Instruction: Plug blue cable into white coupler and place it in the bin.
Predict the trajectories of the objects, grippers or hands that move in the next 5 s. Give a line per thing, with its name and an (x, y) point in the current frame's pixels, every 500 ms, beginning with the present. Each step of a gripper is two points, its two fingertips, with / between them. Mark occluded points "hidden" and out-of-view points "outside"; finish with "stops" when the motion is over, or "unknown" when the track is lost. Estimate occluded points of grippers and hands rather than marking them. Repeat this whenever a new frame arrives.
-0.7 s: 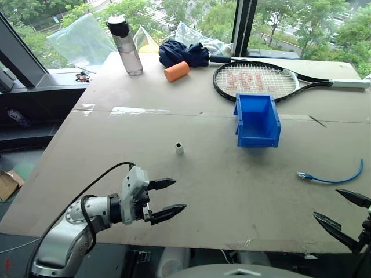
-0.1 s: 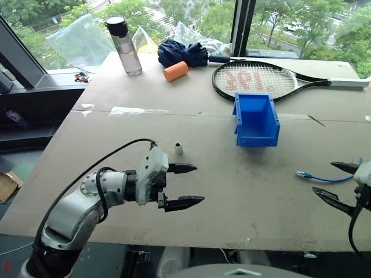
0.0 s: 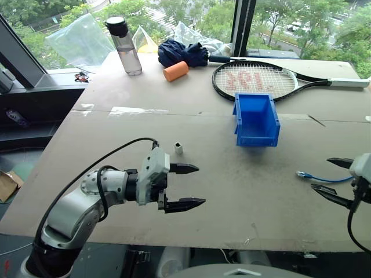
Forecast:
blue network cable: (332, 177) (317, 175) (298, 172) (264, 169) (264, 169) (264, 167) (267, 157) (272, 145) (275, 141) (268, 138) (263, 129)
left gripper: (199, 169)/(206, 200) (197, 169)/(204, 200) (195, 166)/(202, 196) (202, 153)/(209, 180) (227, 153)/(233, 175) (233, 163)/(235, 172) (237, 163)/(238, 167) (237, 156)/(238, 161) (233, 154)/(234, 161) (189, 143)/(198, 154) (179, 143)/(186, 151)
right gripper: (326, 160)/(311, 185) (297, 165)/(289, 179) (265, 167)/(263, 174) (237, 164)/(234, 177) (273, 174)/(262, 192) (281, 182)/(265, 196) (261, 170)/(250, 177) (241, 155)/(239, 158) (241, 152)/(239, 155) (237, 151)/(234, 154) (229, 148)/(227, 151)

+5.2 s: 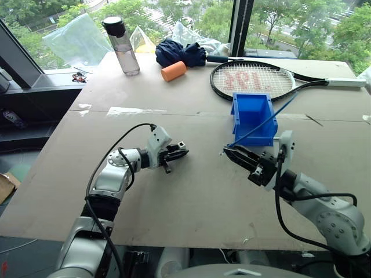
blue network cable: (261, 125) (209, 123) (205, 123) (202, 123) (201, 122) (189, 131) (188, 128) (191, 124) (186, 127) (182, 129) (252, 91)
white coupler: (182, 147) (194, 163) (193, 164) (192, 166) (192, 167) (192, 167) (191, 168) (191, 169) (190, 169) (190, 170) (227, 129)
left gripper: (184, 145)/(189, 151) (196, 161)/(199, 169) (195, 162)/(198, 170) (194, 164)/(197, 172) (194, 164)/(197, 173) (193, 165)/(196, 174) (193, 165)/(196, 174) (192, 166)/(195, 174) (192, 166)/(195, 175) (191, 167)/(195, 175) (193, 144)/(204, 165)
right gripper: (225, 146)/(223, 149) (198, 153)/(196, 159) (196, 154)/(195, 160) (195, 155)/(193, 161) (194, 155)/(193, 162) (198, 161)/(196, 167) (194, 159)/(192, 165) (190, 157)/(188, 164) (189, 158)/(188, 165) (188, 160)/(187, 167) (232, 118)/(229, 123)

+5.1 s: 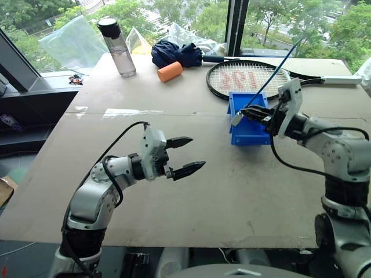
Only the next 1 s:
blue network cable: (269, 81) (270, 98) (267, 97)
white coupler: (237, 119) (248, 123) (241, 122)
left gripper: (193, 139)/(205, 162) (200, 131)/(214, 155) (174, 164)/(187, 187)
right gripper: (243, 108)/(241, 112) (279, 98)/(262, 109) (340, 171)/(317, 189)

